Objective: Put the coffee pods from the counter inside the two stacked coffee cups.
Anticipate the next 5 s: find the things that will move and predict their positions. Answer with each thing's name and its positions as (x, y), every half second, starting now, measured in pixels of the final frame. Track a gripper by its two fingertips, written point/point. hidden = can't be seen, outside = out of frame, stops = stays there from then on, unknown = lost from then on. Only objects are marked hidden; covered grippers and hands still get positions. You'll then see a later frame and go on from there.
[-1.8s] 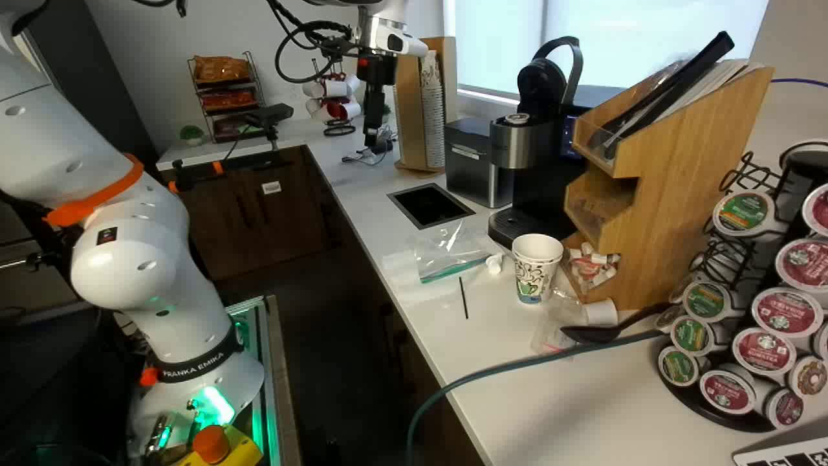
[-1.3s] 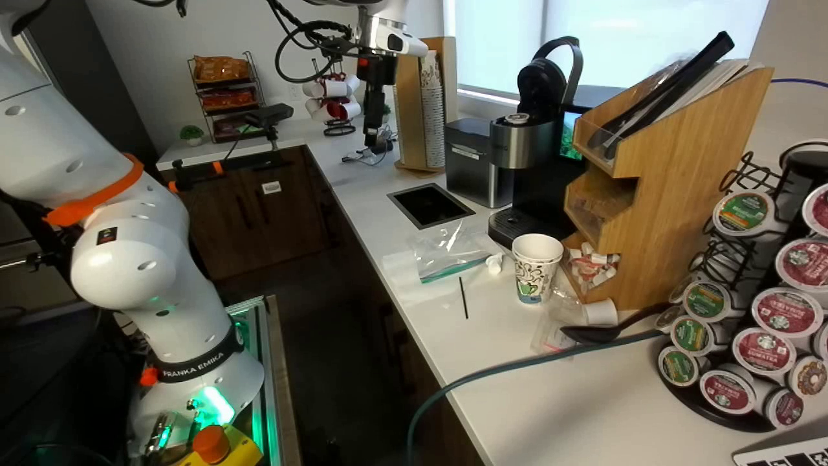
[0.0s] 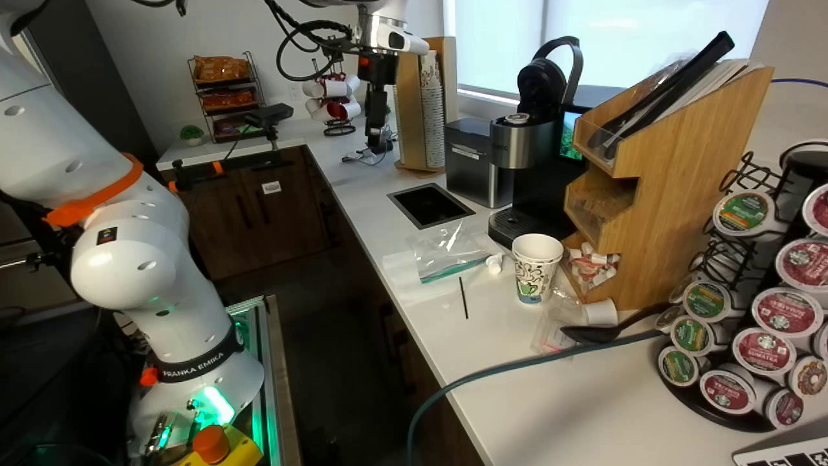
gripper: (374, 148)/(371, 138) (385, 171)/(371, 169) (387, 174)/(371, 172) (412, 192)/(386, 189) (421, 198)/(393, 192) (447, 212)/(410, 193) (470, 212)/(437, 179) (472, 198)/(449, 161) (512, 198)/(499, 153) (536, 214)/(523, 169) (581, 260)/(569, 218)

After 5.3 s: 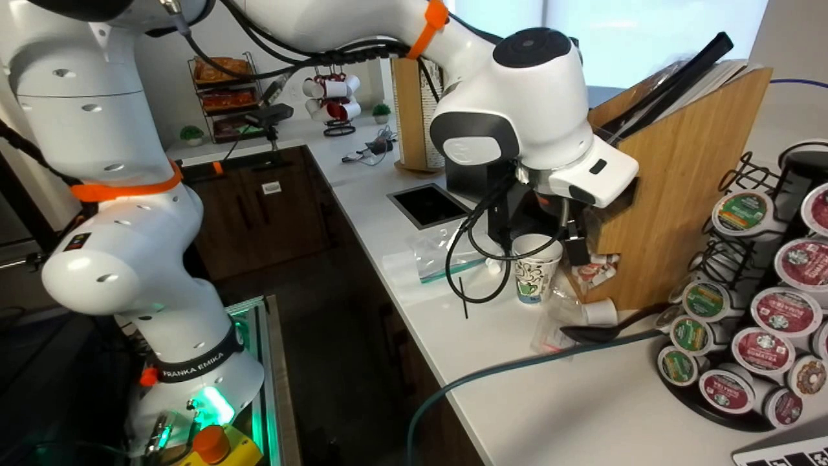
gripper: (580, 264)/(571, 222) (582, 282)/(572, 240) (584, 295)/(573, 254) (595, 311)/(582, 270) (600, 314)/(579, 276) (607, 319)/(582, 281) (606, 310)/(582, 272) (613, 338)/(584, 294) (621, 330)/(586, 292) (625, 324)/(586, 292) (619, 327)/(580, 298)

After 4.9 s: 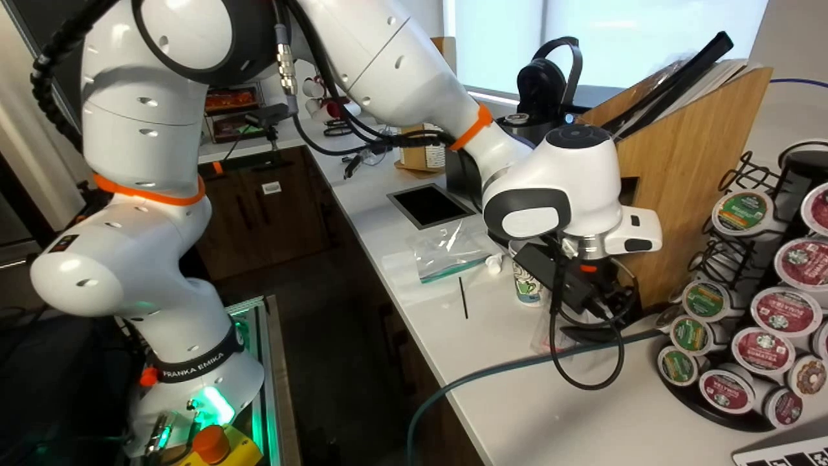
white coffee pod: hidden hidden hidden (587, 319) (582, 312) (578, 306) (569, 292) (554, 251) (542, 235) (538, 248) (538, 251)
gripper: (620, 326)/(580, 297) (615, 328)/(588, 307) (611, 334)/(588, 312) (599, 335)/(580, 315) (589, 329)/(578, 316) (577, 315)/(568, 300) (566, 305)/(558, 290) (552, 259)/(541, 249) (543, 233)/(531, 226) (548, 238)/(520, 221) (540, 248)/(503, 232)

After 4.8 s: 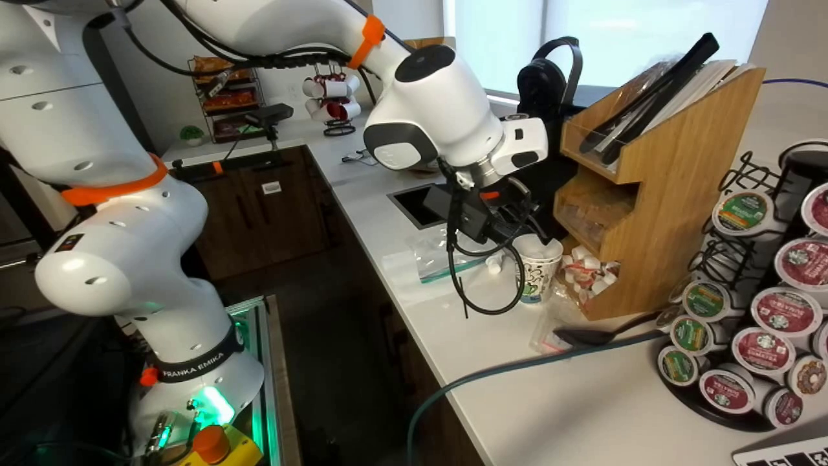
gripper: (547, 241)/(511, 222) (535, 274)/(495, 263) (548, 266)/(501, 269) (510, 243)/(467, 251) (506, 239)/(463, 247) (503, 247)/(459, 256) (511, 249)/(470, 262) (521, 246)/(484, 261) (509, 255)/(485, 264) (505, 262)/(496, 265) (493, 255)/(493, 255)

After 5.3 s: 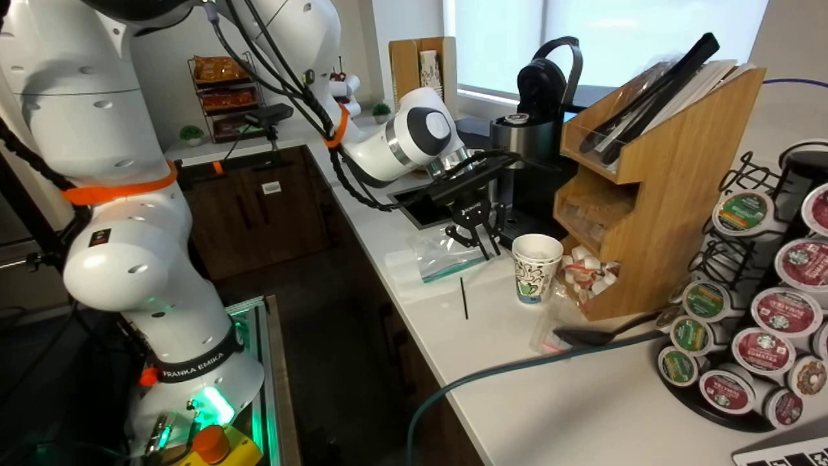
gripper: (498, 254)/(489, 258) (518, 253)/(487, 268) (540, 242)/(503, 260) (543, 249)/(507, 264) (539, 252)/(503, 268) (522, 236)/(492, 256) (523, 240)/(491, 260) (541, 247)/(505, 266) (555, 249)/(517, 266) (549, 260)/(513, 273) (544, 268)/(525, 273)

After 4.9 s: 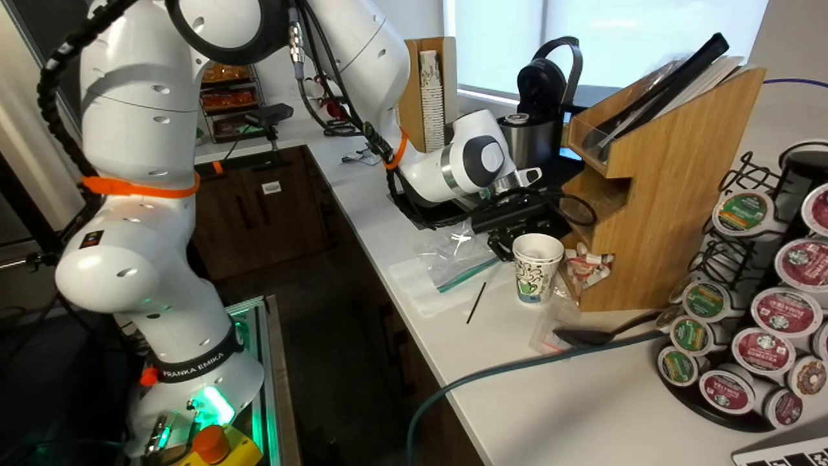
gripper: (546, 267)/(523, 273) (531, 270)/(531, 270) (518, 264)/(518, 264) (512, 246)/(511, 246) (511, 250)/(495, 259) (530, 248)/(493, 265) (526, 252)/(490, 267) (530, 244)/(494, 251) (527, 256)/(498, 256) (522, 262)/(504, 261) (521, 264)/(506, 261)

